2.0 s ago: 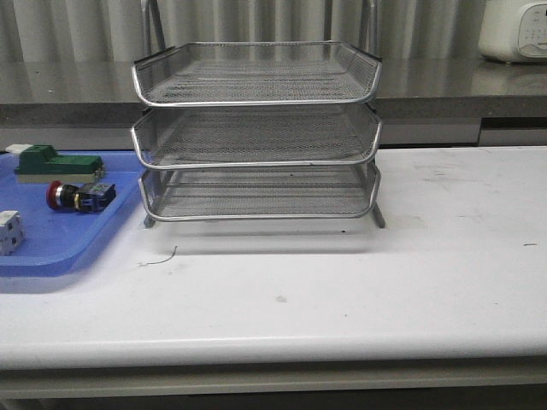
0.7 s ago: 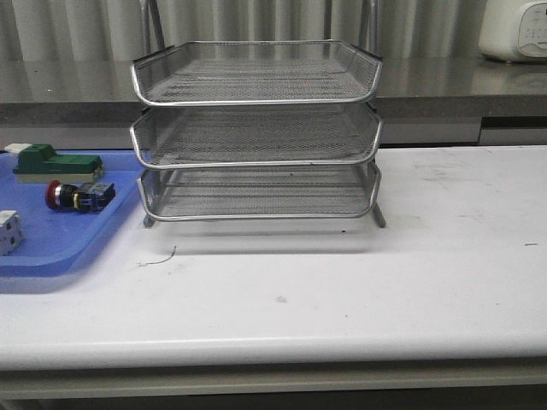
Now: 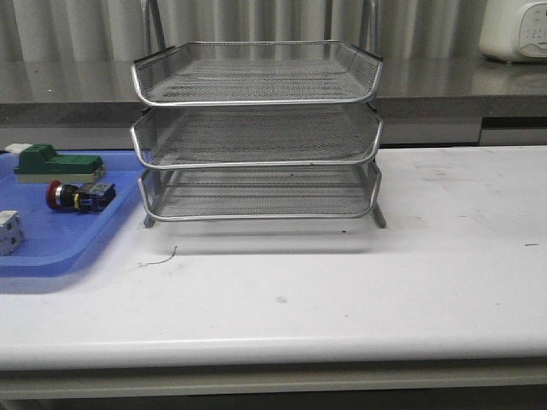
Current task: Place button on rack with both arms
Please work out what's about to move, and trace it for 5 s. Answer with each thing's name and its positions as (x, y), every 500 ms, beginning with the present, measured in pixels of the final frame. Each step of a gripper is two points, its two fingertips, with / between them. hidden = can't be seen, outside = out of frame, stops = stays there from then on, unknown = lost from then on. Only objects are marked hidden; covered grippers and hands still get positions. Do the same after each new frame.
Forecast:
robot's right gripper: outside outside outside outside outside (474, 93)/(537, 129) (384, 112)/(424, 153) (367, 124)/(387, 149) (353, 132)/(367, 149) (363, 143)/(369, 151) (377, 159)/(383, 168)

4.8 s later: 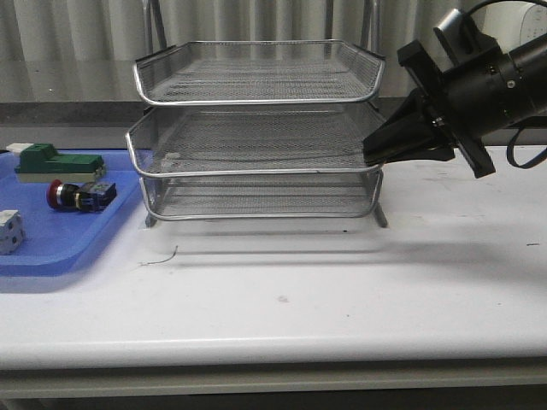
silver mesh rack tray: (256, 140) (255, 153) (255, 157) (256, 160) (255, 165) stops
robot's right gripper: (372, 151)/(379, 159) (383, 175)/(390, 184) (392, 184)/(399, 194) (399, 181)/(406, 190) (402, 195)/(409, 204) (444, 224)/(452, 232) (444, 119)/(459, 134) outside outside outside outside

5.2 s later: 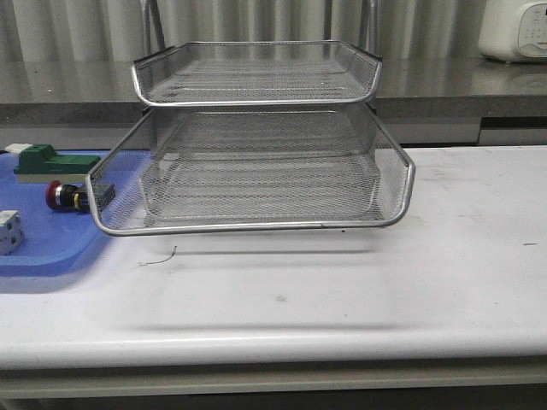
red push button switch: (80, 196) (80, 196) (80, 196) (80, 196) (80, 196) (80, 196) (80, 196) (80, 197) (63, 178) (30, 103) (31, 18)
robot's left gripper: outside outside outside outside/(30, 114) (47, 167)/(70, 186) (71, 185)/(93, 202) (78, 198)/(98, 216) (81, 202)/(94, 213) (79, 200)/(88, 207) (10, 110)/(24, 112) outside

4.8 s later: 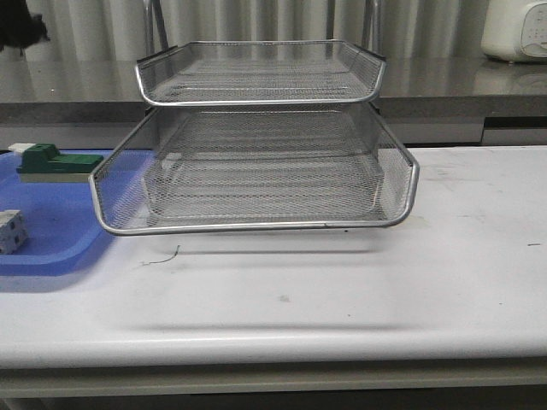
red push button switch: (12, 35) (86, 23) (228, 123) (244, 173) stops
robot's left gripper: (6, 31)/(25, 32) (118, 27)/(137, 25) (250, 156)/(271, 161) (248, 173)/(280, 185) (243, 106)/(269, 112) (89, 80)/(89, 80) outside outside stops

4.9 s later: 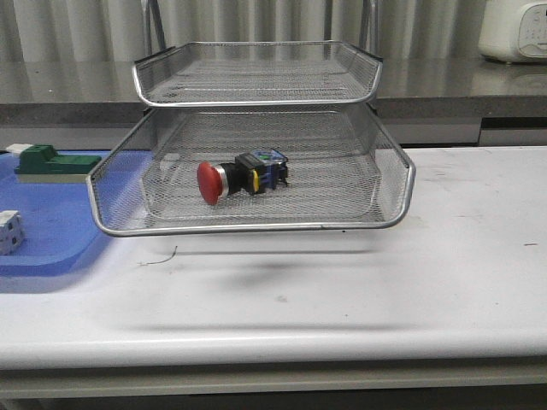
red push button switch: (244, 175) (244, 175) (244, 175) (244, 175) (245, 170) (247, 149) (249, 134) stops
silver mesh rack tray: (254, 168) (254, 168) (254, 168) (254, 168) (256, 164) (256, 150) (256, 136) stops
robot's right gripper: outside (419, 79)/(419, 79) (239, 315)/(239, 315) (206, 320)/(206, 319) (236, 271)/(236, 271) (220, 250)/(220, 250) (233, 201)/(233, 201) (257, 234)/(257, 234) (362, 114)/(362, 114) outside outside

